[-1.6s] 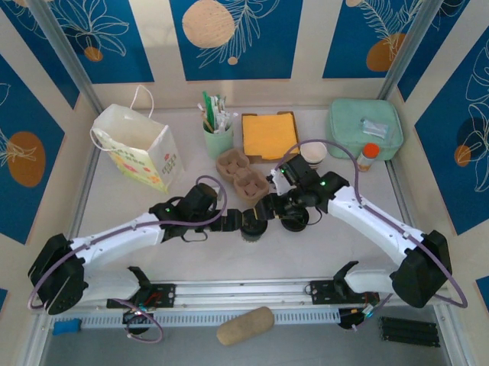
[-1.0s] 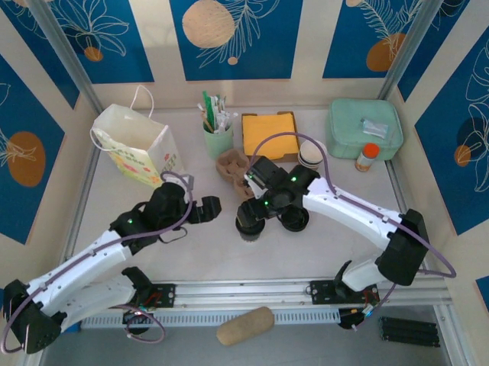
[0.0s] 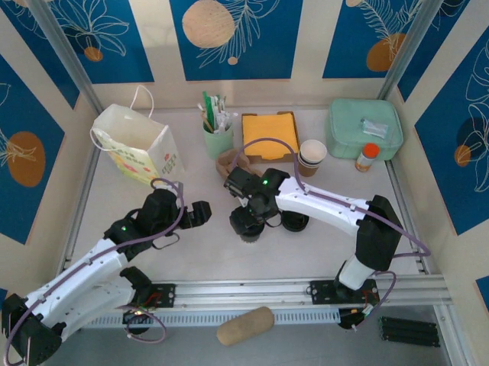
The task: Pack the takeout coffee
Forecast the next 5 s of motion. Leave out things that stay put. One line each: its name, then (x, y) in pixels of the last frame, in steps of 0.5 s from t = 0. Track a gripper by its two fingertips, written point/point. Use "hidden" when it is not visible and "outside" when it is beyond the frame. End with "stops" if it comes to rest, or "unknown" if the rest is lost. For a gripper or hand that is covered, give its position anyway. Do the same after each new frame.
black lidded coffee cup: (250, 227) (266, 210) (282, 194) (299, 177) (313, 185) (327, 194) stops
robot's left gripper: (183, 213)/(207, 208) (184, 214)/(207, 208) (189, 207)/(212, 202) (206, 192)/(230, 189) (224, 190)/(247, 190) (231, 189)/(253, 190) stops
robot's right gripper: (242, 227)/(261, 216) (243, 227)/(259, 217) (247, 211)/(263, 203) (296, 175)/(314, 175) (327, 179)/(345, 182) (325, 183)/(342, 187) (323, 185)/(341, 189) (319, 185)/(343, 191) (315, 181)/(342, 188) stops

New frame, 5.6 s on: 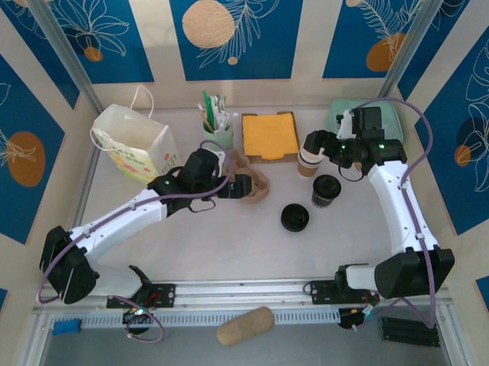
robot's left gripper: (224, 184)/(249, 185) (218, 183)/(243, 180) (212, 191)/(235, 186) (217, 191)/(239, 185) (219, 192)/(240, 186) stops
robot's right gripper: (308, 146)/(328, 154) (248, 165)/(261, 168) (254, 182)/(267, 184) (264, 178)/(277, 181) (267, 182)/(275, 184) (266, 185)/(274, 187) (267, 185)/(272, 186) (266, 183)/(268, 184) stops

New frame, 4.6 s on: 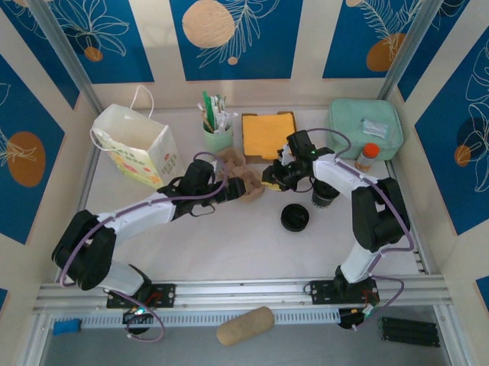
robot's right gripper: (263, 183)/(269, 186) (263, 182)/(266, 184) (264, 181)/(269, 184) (263, 183)/(267, 185) (262, 182)/(265, 184) (260, 181)/(264, 183) (260, 181)/(264, 183) (257, 179)/(260, 182) (257, 179)/(259, 181) stops

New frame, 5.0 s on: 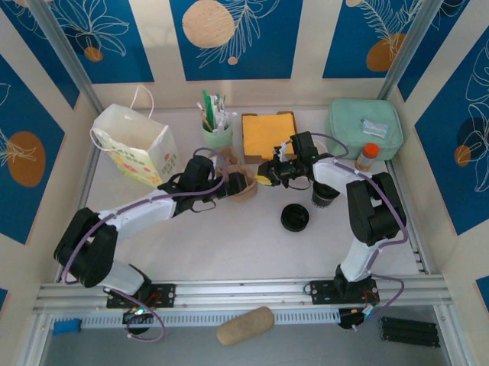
brown pulp cup carriers: (235, 173) (235, 173) (235, 172) (234, 172) (234, 172) (239, 173) (243, 175) stops
robot's left gripper: (223, 190)/(243, 183) (224, 187)/(245, 179) (227, 183)/(246, 175) (228, 182)/(247, 173) (228, 182)/(247, 173) (227, 180)/(246, 173) (225, 181)/(245, 174) (228, 185)/(248, 177) (232, 179)/(251, 170) (235, 174)/(253, 164) (235, 176)/(251, 167)
robot's right gripper: (255, 177)/(257, 179) (255, 176)/(257, 179) (255, 177)/(259, 181) (254, 179)/(257, 183) (254, 183)/(254, 184) (260, 180)/(260, 180) (263, 176)/(263, 176) (265, 184)/(265, 184) stops

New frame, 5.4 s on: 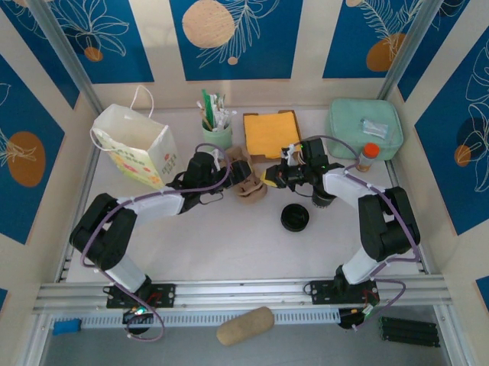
robot's left gripper: (234, 179)/(250, 170) (224, 178)/(244, 170) (222, 159)/(243, 159) (228, 160)/(247, 166) (236, 163)/(255, 166) (231, 166)/(248, 168) (231, 171)/(246, 173) (231, 173)/(245, 175) (230, 175)/(244, 176) (233, 176)/(242, 176) (236, 173)/(241, 173)
robot's right gripper: (262, 179)/(262, 179) (264, 178)/(265, 178) (266, 180)/(266, 181) (266, 182)/(266, 182) (264, 185)/(264, 185) stops

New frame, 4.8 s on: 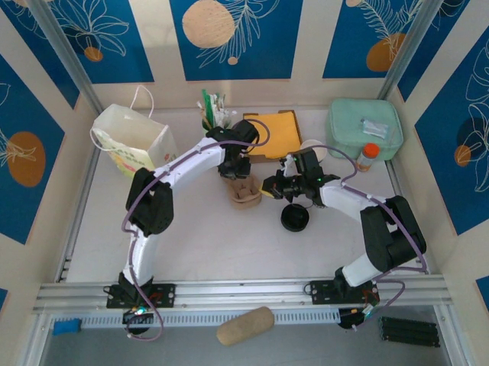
brown pulp cup carriers: (241, 179) (241, 177) (246, 177) (250, 176) (251, 176) (252, 176) (252, 175) (252, 175) (252, 173) stops
robot's left gripper: (234, 175)/(240, 176) (238, 166)/(242, 166) (224, 168)/(236, 168) (230, 174)/(243, 168) (229, 175)/(241, 168) (230, 172)/(238, 167) (228, 175)/(236, 169) (230, 171)/(235, 166) (232, 167)/(233, 166) (234, 164)/(235, 163) (237, 158)/(238, 158)
robot's right gripper: (261, 189)/(261, 189) (261, 182)/(261, 182) (265, 177)/(265, 178) (269, 178)/(269, 178) (271, 178)/(271, 178) (272, 178)/(272, 178) (272, 178)/(272, 179) (272, 178)/(272, 179) (273, 181)/(273, 182) (272, 181)/(274, 183) (278, 171)/(282, 176)

